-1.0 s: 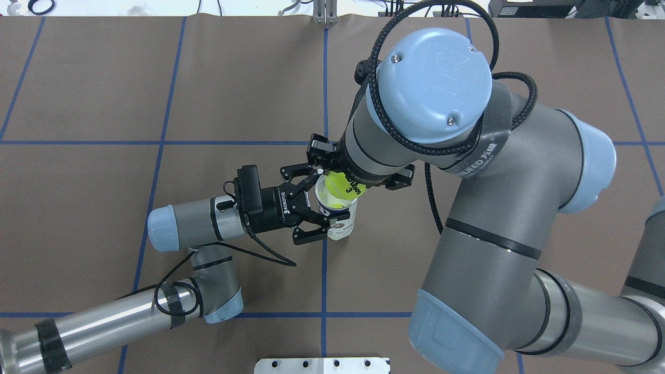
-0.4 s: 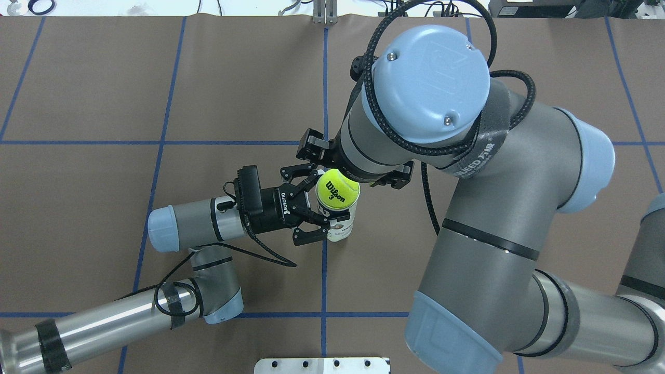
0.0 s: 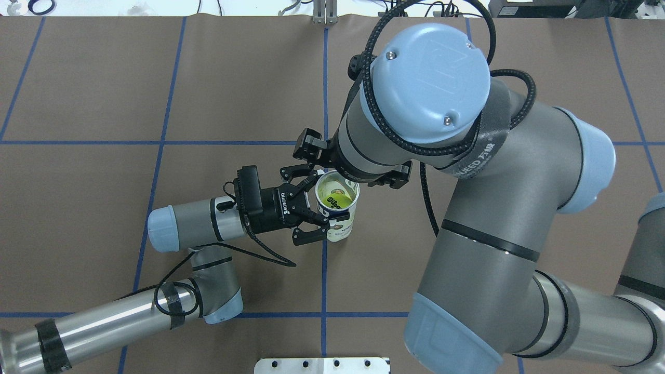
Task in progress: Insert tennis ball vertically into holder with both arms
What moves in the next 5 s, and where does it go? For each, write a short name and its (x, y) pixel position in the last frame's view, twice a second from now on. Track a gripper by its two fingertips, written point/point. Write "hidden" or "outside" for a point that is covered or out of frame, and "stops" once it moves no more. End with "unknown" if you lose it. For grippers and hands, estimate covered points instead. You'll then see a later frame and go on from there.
robot's left gripper: (339, 177)/(349, 213) (339, 176)/(349, 213) (338, 173)/(349, 216) (344, 168)/(355, 213) (344, 150)/(357, 196) (321, 114)/(336, 157) (262, 54)/(281, 93) (125, 17)/(150, 43) (36, 8)/(68, 25) outside/(25, 1) outside
robot's right gripper: (314, 164)/(368, 180) (319, 160)/(373, 175) (339, 147)/(392, 159) (345, 141)/(398, 153) (394, 110)/(447, 117) (503, 61)/(555, 61) (620, 41)/outside outside outside stops

